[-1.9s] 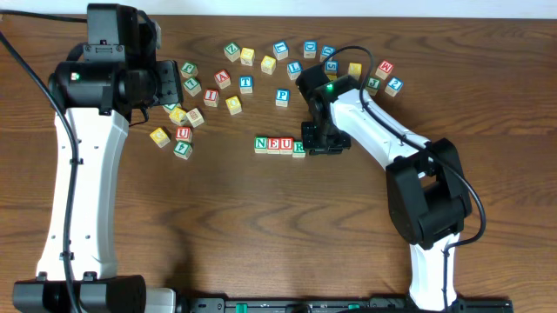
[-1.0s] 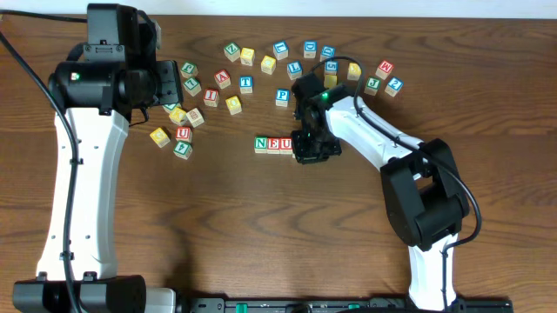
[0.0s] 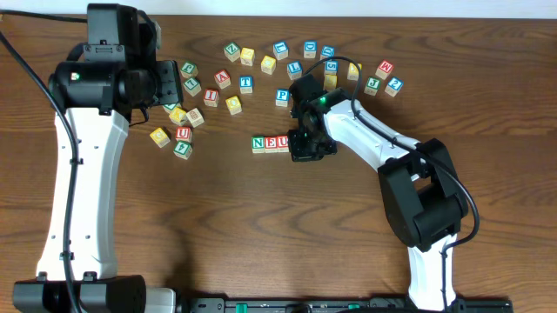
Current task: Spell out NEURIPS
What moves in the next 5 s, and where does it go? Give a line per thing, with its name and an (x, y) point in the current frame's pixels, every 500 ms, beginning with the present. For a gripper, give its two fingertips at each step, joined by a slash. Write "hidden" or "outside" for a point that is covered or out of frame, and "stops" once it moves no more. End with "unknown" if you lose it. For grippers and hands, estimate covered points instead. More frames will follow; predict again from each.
robot's left gripper: (151, 86)/(178, 84) (151, 86)/(178, 84) (151, 86)/(178, 84) (151, 86)/(178, 84) (151, 86)/(178, 84) (151, 86)/(178, 84) (151, 86)/(178, 84) (151, 86)/(178, 84) (151, 86)/(178, 84) (150, 74)/(177, 72) (165, 54)/(190, 53)
robot's right gripper: (300, 159)/(300, 159) (298, 161)/(298, 161) (296, 155)/(296, 155) (294, 154)/(294, 154) (294, 152)/(294, 152) (308, 95)/(310, 95) (299, 57)/(315, 56) (303, 58)/(322, 57) (283, 64)/(302, 62) (289, 79)/(309, 76) (343, 61)/(368, 61)

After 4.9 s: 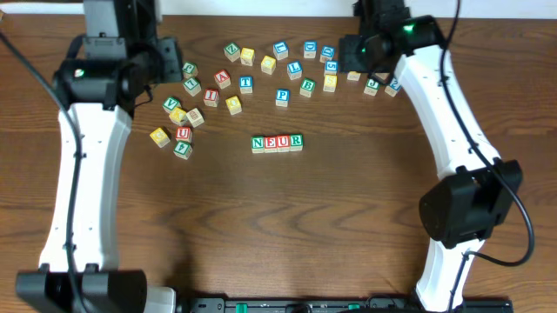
robot's left gripper: (158, 56)/(181, 55) (198, 75)/(219, 74) (200, 88)/(220, 88) (202, 93)/(220, 94) (203, 95)/(218, 96) (204, 94)/(219, 94) (207, 98)/(217, 99) (203, 90)/(213, 90) (231, 88)/(242, 90) (275, 103)/(286, 105) (297, 115)/(308, 117)
robot's right gripper: (340, 59)/(365, 60) (343, 67)/(369, 67) (343, 70)/(371, 70) (345, 72)/(373, 71) (347, 72)/(374, 71) (347, 73)/(375, 72) (346, 73)/(376, 72) (346, 72)/(378, 71) (355, 70)/(388, 69) (369, 69)/(403, 70) (381, 69)/(417, 72)

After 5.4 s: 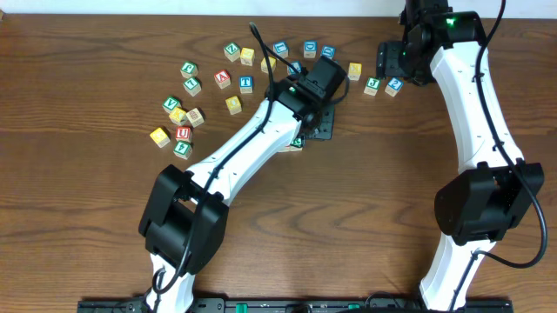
robot's left gripper: (307, 126)/(318, 127) (308, 137)/(319, 137) (309, 138)/(319, 138) (310, 141)/(320, 141) (305, 144)/(323, 143) (303, 137)/(322, 137) (229, 97)/(252, 93) (175, 103)/(197, 96) (179, 108)/(201, 101) stops
robot's right gripper: (382, 69)/(418, 72) (381, 69)/(418, 72) (381, 69)/(418, 72) (381, 69)/(418, 72) (381, 69)/(418, 72) (381, 69)/(418, 72) (370, 99)/(392, 102) (338, 135)/(356, 137) (325, 147)/(343, 148) (321, 153)/(339, 154) (317, 147)/(334, 148)

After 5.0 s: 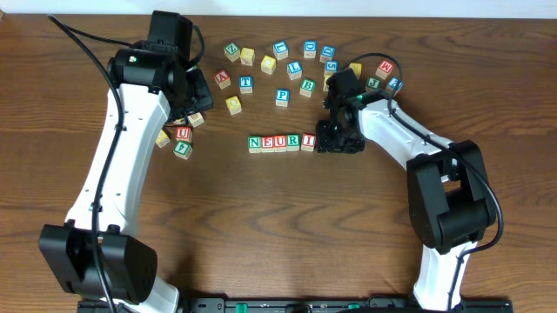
robot's left gripper: (179, 108)/(201, 102) (179, 108)/(201, 102) (179, 108)/(201, 102) (179, 108)/(201, 101) (179, 108)/(201, 101) (179, 108)/(201, 102) (181, 108)/(202, 102) (180, 82)/(203, 77) (174, 47)/(199, 43) (178, 54)/(202, 50) (178, 55)/(202, 51)
robot's right gripper: (317, 147)/(334, 148) (317, 140)/(334, 140) (318, 140)/(335, 140) (316, 142)/(335, 142) (312, 143)/(331, 143) (312, 149)/(331, 149) (327, 123)/(349, 124) (324, 109)/(352, 109) (326, 109)/(355, 109) (328, 115)/(360, 115) (328, 113)/(363, 112)

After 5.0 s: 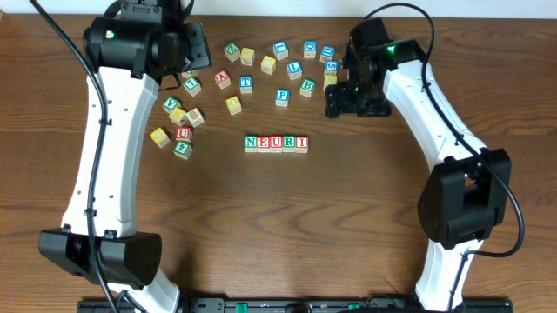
robot's left gripper: (178, 55)/(202, 51) (178, 57)/(202, 53) (177, 58)/(202, 54) (178, 59)/(202, 55) (179, 60)/(203, 56) (180, 61)/(204, 57) (224, 68)/(246, 67) (265, 90)/(285, 92) (266, 89)/(290, 91) (271, 92)/(294, 95) (272, 96)/(294, 98)
robot's right gripper: (328, 113)/(363, 112) (327, 111)/(363, 110) (327, 112)/(363, 111) (327, 112)/(363, 111) (325, 106)/(362, 105) (321, 101)/(357, 100) (334, 100)/(371, 101) (346, 101)/(384, 104) stops

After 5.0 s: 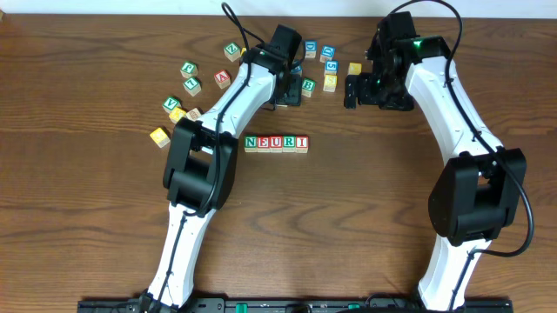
blue P block: (282, 97) hidden hidden hidden hidden (330, 143) stops
robot's left gripper: (272, 96)/(294, 98) (277, 98)/(288, 99) (278, 105)/(287, 106) (308, 117)/(318, 119) (322, 130)/(332, 131) (325, 139)/(339, 139) (323, 138)/(340, 139) (276, 72)/(299, 70) (172, 63)/(197, 57) (147, 70)/(170, 61) (141, 73)/(177, 60)
robot's right gripper: (346, 103)/(385, 105) (347, 103)/(387, 105) (348, 102)/(388, 104) (358, 97)/(398, 100) (388, 92)/(428, 100) (393, 94)/(434, 104) (393, 95)/(433, 105) (391, 96)/(431, 105) (348, 109)/(388, 110) (322, 127)/(359, 123) (319, 137)/(350, 132)

